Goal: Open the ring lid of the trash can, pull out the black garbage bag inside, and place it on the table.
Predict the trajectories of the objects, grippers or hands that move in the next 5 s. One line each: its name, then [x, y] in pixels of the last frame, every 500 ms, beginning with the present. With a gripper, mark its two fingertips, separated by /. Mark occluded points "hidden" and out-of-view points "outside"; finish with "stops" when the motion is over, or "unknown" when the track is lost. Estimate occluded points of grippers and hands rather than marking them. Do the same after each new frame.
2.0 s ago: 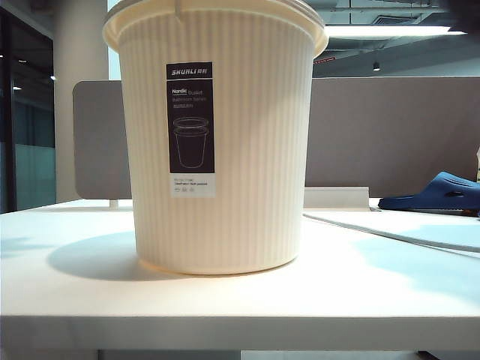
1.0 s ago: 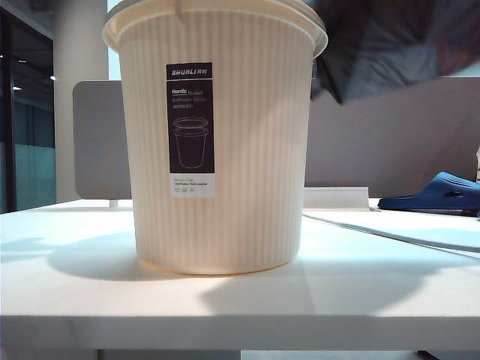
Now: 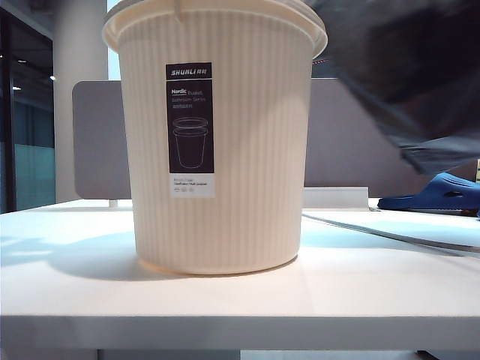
black garbage bag: [416, 64] [409, 91] [418, 112] [424, 127] [424, 132] [424, 133] [426, 133] stops
robot's right gripper: outside outside outside outside [402, 24]/[403, 24] [390, 10]/[416, 25] outside outside outside outside outside

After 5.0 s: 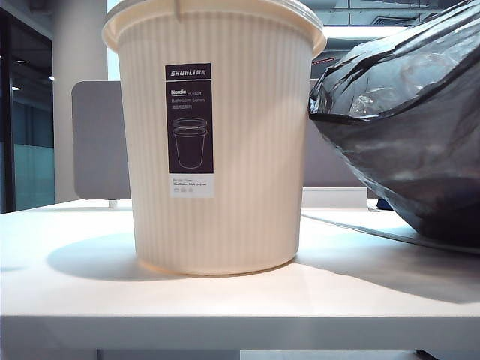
robot's left gripper: outside outside outside outside outside outside outside outside [24, 93]/[25, 92] [20, 141]/[22, 140] [12, 165]/[14, 164]

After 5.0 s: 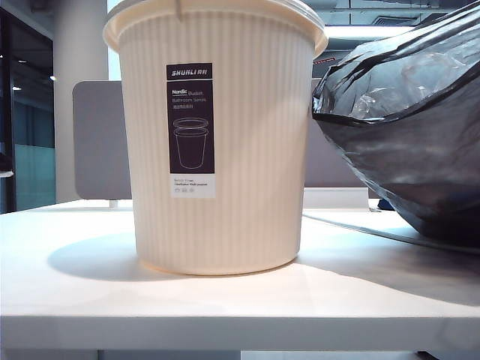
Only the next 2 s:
robot's left gripper: [12, 165]/[14, 164] outside outside outside outside

